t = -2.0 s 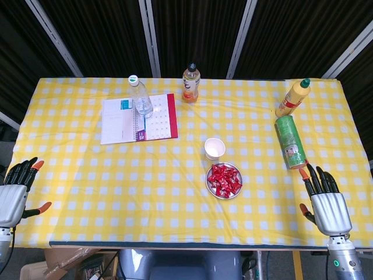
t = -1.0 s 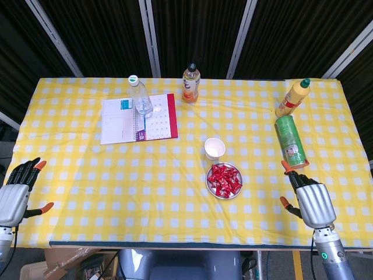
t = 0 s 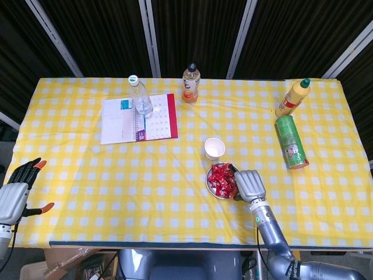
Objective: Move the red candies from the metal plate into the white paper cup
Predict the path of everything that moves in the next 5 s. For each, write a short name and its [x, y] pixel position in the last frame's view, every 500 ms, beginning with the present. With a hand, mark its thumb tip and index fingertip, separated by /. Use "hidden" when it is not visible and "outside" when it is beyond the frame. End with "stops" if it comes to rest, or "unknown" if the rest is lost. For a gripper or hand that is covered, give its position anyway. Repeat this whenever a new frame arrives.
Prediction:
red wrapped candy: [214, 177] [213, 177] [212, 176] [210, 176] [203, 178] stops
red wrapped candy: [224, 178] [223, 180] [222, 180] [219, 171] [215, 158] [211, 147] [211, 147] [213, 152] stops
right robot hand: [233, 196]/[227, 167] [224, 192]/[222, 172] [224, 187]/[221, 174] [222, 178]/[218, 165] [217, 161]/[214, 152] [211, 149]/[210, 142] [209, 148]/[208, 140] [207, 153]/[205, 138] [206, 155]/[203, 132] [226, 190]/[225, 169] [230, 195]/[230, 171]

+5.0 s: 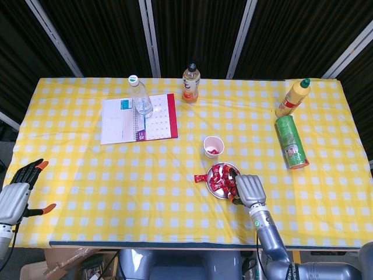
red wrapped candy: [226, 175] [226, 175] [227, 182] [224, 180] [220, 165] [215, 151] [212, 147] stops
right robot hand: [230, 195]/[230, 171] [231, 192]/[230, 171] [228, 188]/[229, 179] [226, 183]/[227, 175] [222, 166]/[223, 159] [218, 150]/[218, 145] [215, 147]/[214, 141] [213, 148]/[211, 137] [212, 147]/[209, 129] [209, 148]/[207, 122] [208, 147]/[206, 115]

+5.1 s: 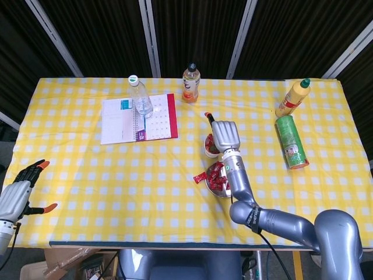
red wrapped candy: [232, 187] [232, 187] hidden [232, 187] [232, 186] [233, 184] [235, 180] [233, 174] [226, 158] [218, 145] [215, 145]
right robot hand: [207, 146]/[206, 114] [208, 146]/[209, 113] [217, 178]/[214, 145] [229, 193]/[226, 165] [233, 194]/[232, 167] [231, 188]/[233, 168] [234, 184]/[235, 173] [232, 179]/[232, 167] [225, 163]/[225, 151] [216, 150]/[216, 138] [213, 150]/[213, 136]

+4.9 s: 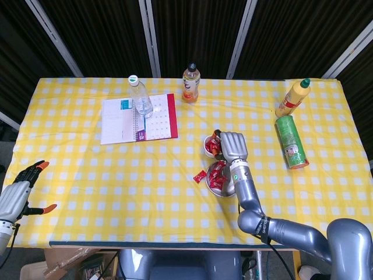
red wrapped candy: [221, 179] [221, 179] [221, 179] [221, 179] [221, 179] [221, 179] [221, 177] [221, 173] [218, 160] [215, 147] [215, 147]
right robot hand: [213, 149]/[213, 137] [213, 153]/[212, 129] [212, 158]/[210, 132] [223, 184]/[221, 160] [225, 192]/[224, 174] [221, 187]/[220, 171] [220, 182]/[219, 170] [220, 176]/[219, 169] [217, 162]/[216, 157] [213, 149]/[212, 144] [211, 149]/[209, 136]

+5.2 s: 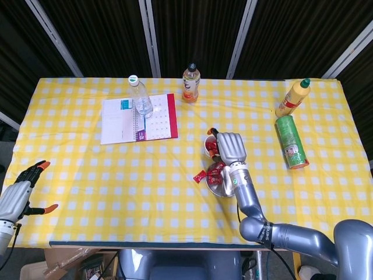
red wrapped candy: [200, 176] [200, 176] [200, 176] [200, 176] [199, 176] [197, 173] [201, 160] [212, 141] [214, 144] stops
right robot hand: [210, 151]/[208, 133] [207, 177]/[203, 160] [203, 186]/[199, 173] [199, 183]/[196, 172] [197, 179]/[196, 172] [195, 176]/[193, 171] [199, 162]/[198, 157] [210, 142]/[209, 138] [213, 147]/[211, 133] [216, 163]/[214, 146] [221, 184]/[218, 167]

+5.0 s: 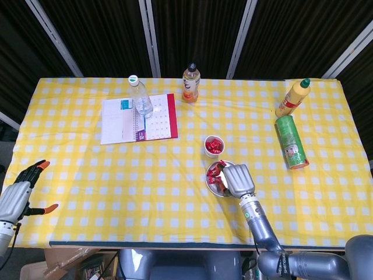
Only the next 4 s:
red wrapped candy: [214, 180] [214, 180] [214, 180] [214, 179] [214, 178] [215, 168] [218, 147] [216, 146] [214, 146]
right robot hand: [221, 184]/[218, 167] [218, 185]/[216, 167] [215, 185]/[212, 169] [213, 184]/[211, 169] [213, 182]/[212, 173] [215, 173]/[214, 162] [217, 153]/[216, 142] [214, 151]/[214, 139] [214, 152]/[211, 133]

